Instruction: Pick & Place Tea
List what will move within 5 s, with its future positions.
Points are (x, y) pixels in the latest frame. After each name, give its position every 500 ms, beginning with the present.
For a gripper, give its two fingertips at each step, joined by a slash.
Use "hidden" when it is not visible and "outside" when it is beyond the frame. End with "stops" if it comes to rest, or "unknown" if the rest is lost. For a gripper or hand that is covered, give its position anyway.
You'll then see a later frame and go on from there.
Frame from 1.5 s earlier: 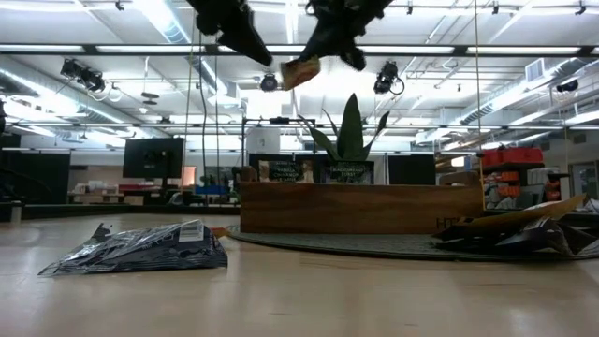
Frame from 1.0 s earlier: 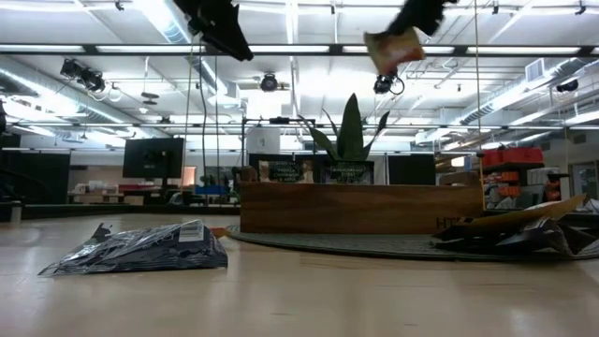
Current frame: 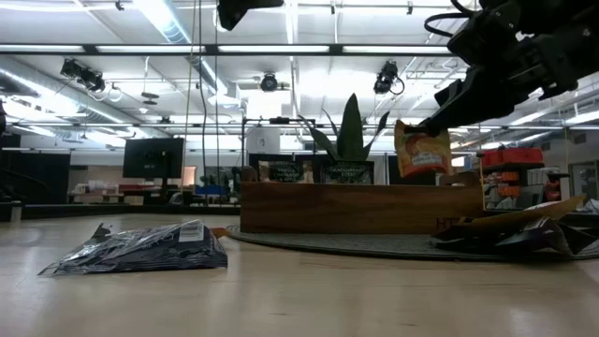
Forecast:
orange tea packet: (423, 150) (417, 167) (412, 183) stops
robot's left gripper: (283, 3)/outside (285, 21)/outside (289, 37)/(288, 3) (289, 38)/(288, 3) (278, 50)/(276, 17) (238, 66)/(240, 45) (177, 146)/(163, 128) (189, 211)/(166, 205) (167, 235)/(151, 224) (159, 252)/(146, 261) (151, 256)/(144, 261)
robot's right gripper: (427, 129)/(427, 129) (420, 137)/(420, 137) (416, 165)/(416, 165) (419, 173)/(412, 174) (416, 143)/(407, 145) (414, 62)/(410, 73) (417, 65)/(413, 77) (410, 73)/(407, 86) (412, 75)/(408, 87) (418, 81)/(412, 91) (418, 81)/(412, 92)

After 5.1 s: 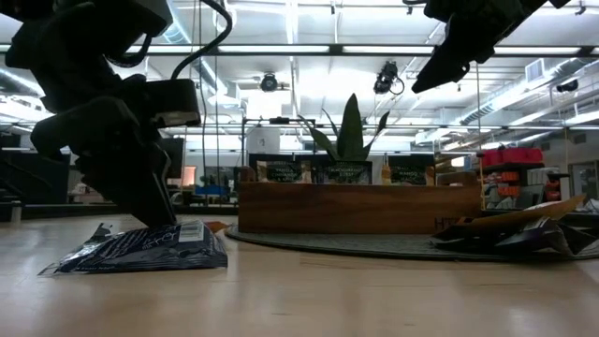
orange tea packet: (194, 229) (208, 169) (223, 109) (257, 83) (292, 57) (313, 42) (314, 44) (318, 43) (316, 43) (311, 48) (330, 72)
robot's left gripper: (150, 257)/(146, 260) (127, 211)/(127, 211) (223, 91)/(223, 91) (287, 45)/(287, 45) (302, 32)/(302, 32) (307, 29)/(307, 29) (308, 32)/(308, 32) (313, 27)/(313, 27) (313, 29)/(313, 30) (310, 35)/(310, 36) (303, 40)/(302, 45)
robot's right gripper: (418, 81)/(412, 91) (412, 75)/(408, 86) (389, 35)/(388, 57) (377, 10)/(376, 39) (332, 15)/(336, 43) (320, 18)/(325, 46) (321, 8)/(325, 39) (319, 18)/(325, 46) (324, 19)/(327, 41) (322, 35)/(322, 35) (331, 39)/(331, 39)

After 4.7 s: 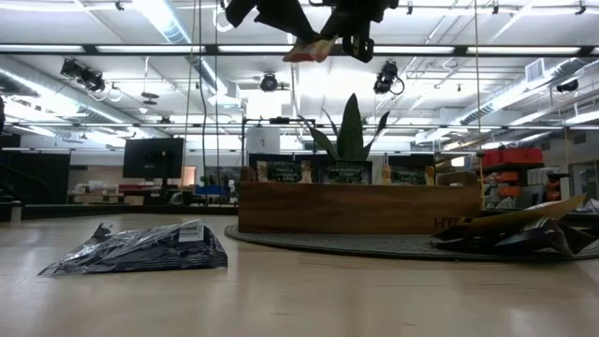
orange tea packet: (310, 50) (343, 87) (377, 125) (410, 162) (411, 172) (413, 182) (413, 183) (413, 183) (412, 184) (412, 184) (409, 170)
robot's left gripper: (311, 35)/(310, 37) (291, 52)/(289, 57) (277, 62)/(276, 66) stops
robot's right gripper: (322, 37)/(322, 37) (348, 35)/(348, 35) (390, 70)/(390, 70) (410, 139)/(410, 139) (417, 153)/(417, 153) (418, 154)/(411, 155) (417, 152)/(409, 154) (413, 149)/(405, 152) (412, 158)/(405, 162) (406, 160)/(405, 160) (407, 139)/(407, 139)

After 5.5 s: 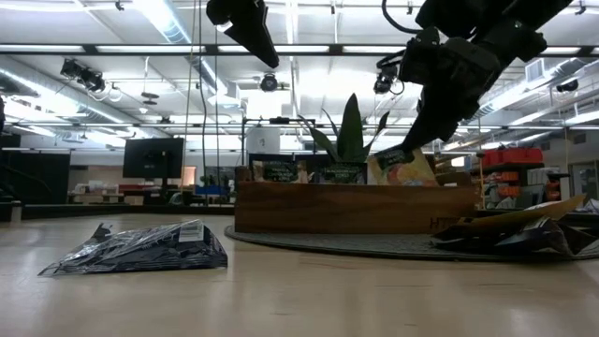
orange tea packet: (399, 182) (403, 187) (403, 195) stops
orange tea packet: (408, 173) (411, 185) (406, 197) stops
dark blue tea packet: (145, 250) (145, 250) (145, 250) (145, 250) (145, 250) (145, 250) (145, 250) (145, 249) (132, 247) hidden hidden
robot's left gripper: (277, 63)/(276, 66) (277, 63)/(276, 66) (277, 64)/(277, 66) (276, 68)/(277, 63) (309, 56)/(310, 45) (227, 110)/(215, 86) (191, 165)/(176, 127) (165, 243)/(143, 226) (130, 250)/(121, 249) (237, 109)/(237, 109) outside
robot's right gripper: (403, 149)/(403, 149) (411, 155)/(409, 158) (406, 114)/(404, 123) (437, 72)/(436, 84) (483, 55)/(483, 68) (515, 51)/(511, 61) (523, 66)/(516, 77) (521, 62)/(512, 75) (513, 61)/(506, 73) (513, 61)/(506, 73) (487, 22)/(482, 41)

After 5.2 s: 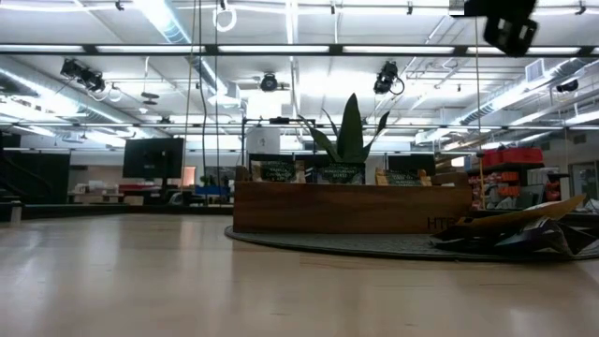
robot's right gripper: outside/(448, 14) outside outside outside outside outside outside outside outside outside outside

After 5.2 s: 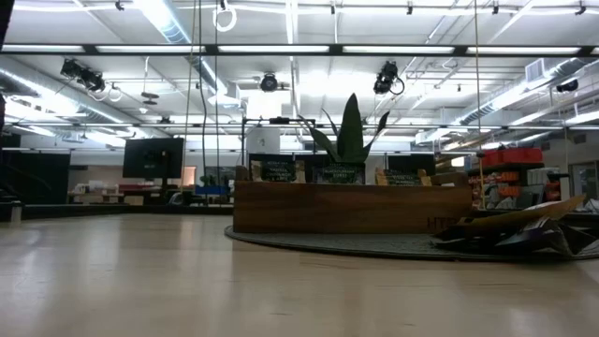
dark blue tea packet: hidden hidden hidden hidden hidden hidden hidden hidden hidden (354, 115) (340, 154)
robot's left gripper: outside outside outside outside outside outside outside outside outside (254, 0)/outside outside
robot's right gripper: outside outside outside outside outside outside outside outside (364, 10)/(364, 10) (359, 100)/(359, 100) (344, 145)/(344, 145)

